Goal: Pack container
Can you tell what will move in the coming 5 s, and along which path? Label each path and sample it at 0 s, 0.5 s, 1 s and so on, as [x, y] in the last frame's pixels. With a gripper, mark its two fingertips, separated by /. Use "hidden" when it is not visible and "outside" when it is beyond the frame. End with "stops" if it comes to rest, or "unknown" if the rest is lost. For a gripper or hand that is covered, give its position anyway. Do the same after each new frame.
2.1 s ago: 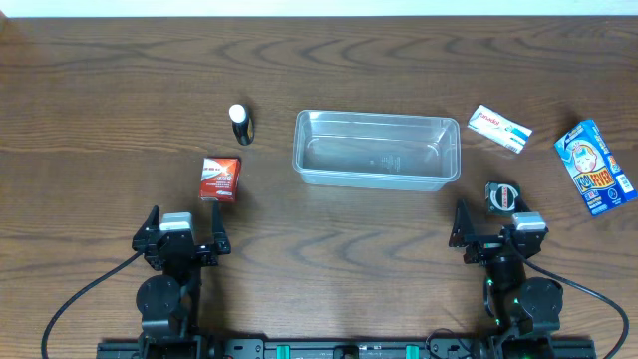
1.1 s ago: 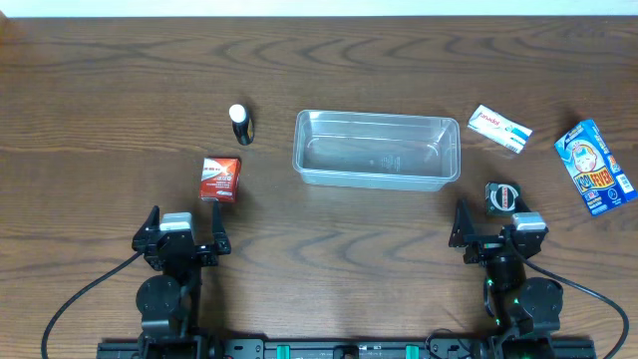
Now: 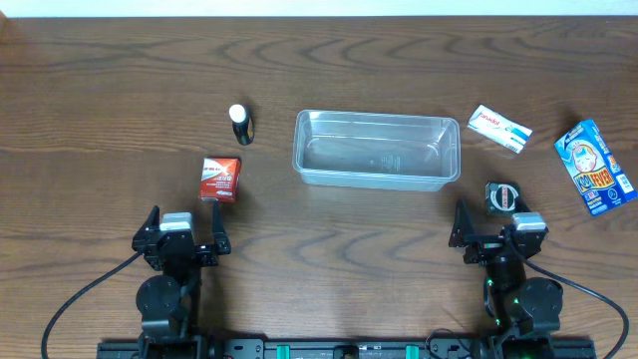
robot's right gripper: [461, 201]/[514, 199] [461, 201]/[514, 199] [455, 203]/[507, 197] [491, 158]/[554, 155] [569, 103]/[632, 109] [612, 103]/outside [600, 139]/outside [595, 161]/[632, 161] [576, 162]/[619, 163] [579, 160]/[605, 161] [593, 166]/[612, 168]

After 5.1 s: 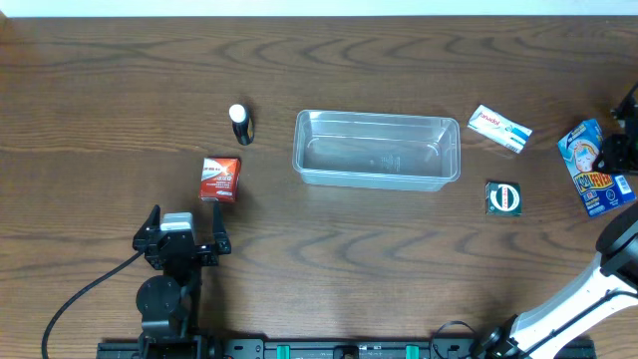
blue Kool Fever box: [596, 168] [598, 167] [599, 167] [595, 167] [592, 168] [584, 158] [541, 96] [455, 55] [410, 87] [401, 119] [402, 125]
robot's right gripper: [596, 167]/[616, 169] [594, 171]/[613, 175] [597, 165]/[615, 170] [589, 158]/[604, 161] [592, 163]/[602, 164] [599, 159]/[607, 161] [586, 106]/[595, 107] [447, 42]/[453, 38] [394, 74]/[398, 69] [396, 119]/[397, 114] [398, 119]/[399, 114]

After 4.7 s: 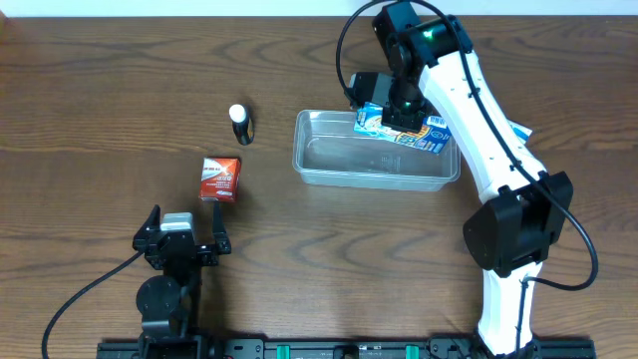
robot's right gripper: [398, 123]/[399, 118] [399, 120]/[400, 115] [398, 125]/[399, 120] [398, 136]/[398, 131] [401, 131]/[401, 126] [399, 132]/[401, 116] [401, 137]/[406, 114] [406, 141]/[413, 118] [407, 107]/[407, 107] [417, 96]/[417, 96] [408, 93]/[408, 93]

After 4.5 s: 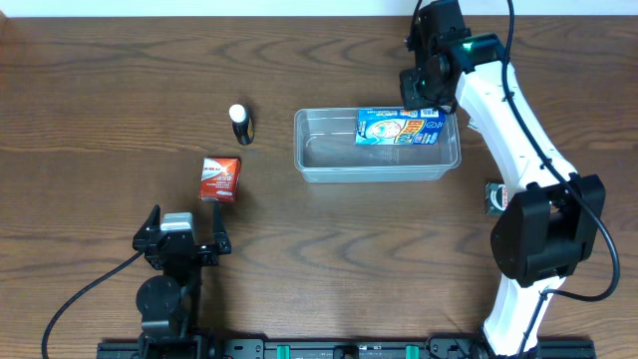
blue Kool Fever box: [400, 126] [400, 126] [400, 126] [399, 132] [397, 149] stops
robot's right gripper: [417, 96]/[417, 96] [408, 93]/[408, 93] [399, 91]/[399, 91] [402, 94]/[402, 94] [405, 122]/[405, 122] [398, 126]/[398, 126] [370, 142]/[370, 142] [353, 146]/[353, 146] [351, 146]/[351, 146] [351, 152]/[351, 152] [355, 156]/[355, 156]

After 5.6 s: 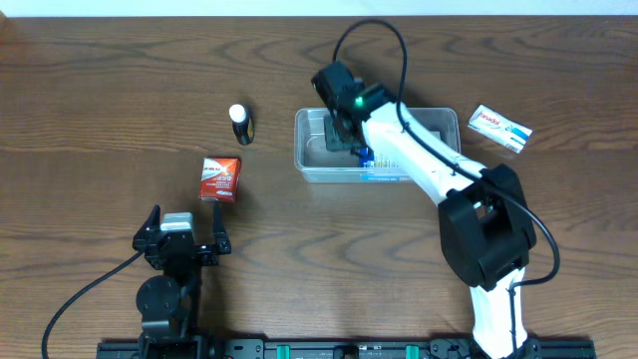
robot's right gripper: [348, 137]/[350, 137] [440, 116]/[440, 116] [481, 138]/[481, 138] [468, 148]/[468, 148] [464, 149]/[464, 149] [453, 146]/[453, 146] [478, 134]/[478, 134] [516, 122]/[536, 127] [554, 112]/[554, 112] [542, 122]/[542, 122] [536, 125]/[536, 125]

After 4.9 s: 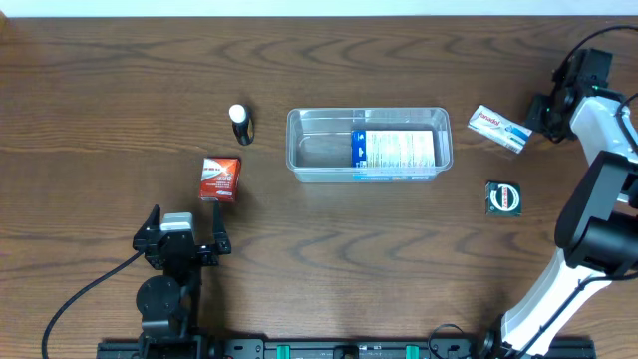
robot's right gripper: [540, 123]/[540, 123] [528, 132]/[528, 132] [521, 140]/[521, 140] [520, 144]/[520, 144] [517, 148]/[517, 148] [522, 151]/[522, 151] [534, 121]/[542, 124] [488, 115]/[521, 117] [481, 134]/[521, 135] [479, 137]/[517, 138] [479, 141]/[510, 142]

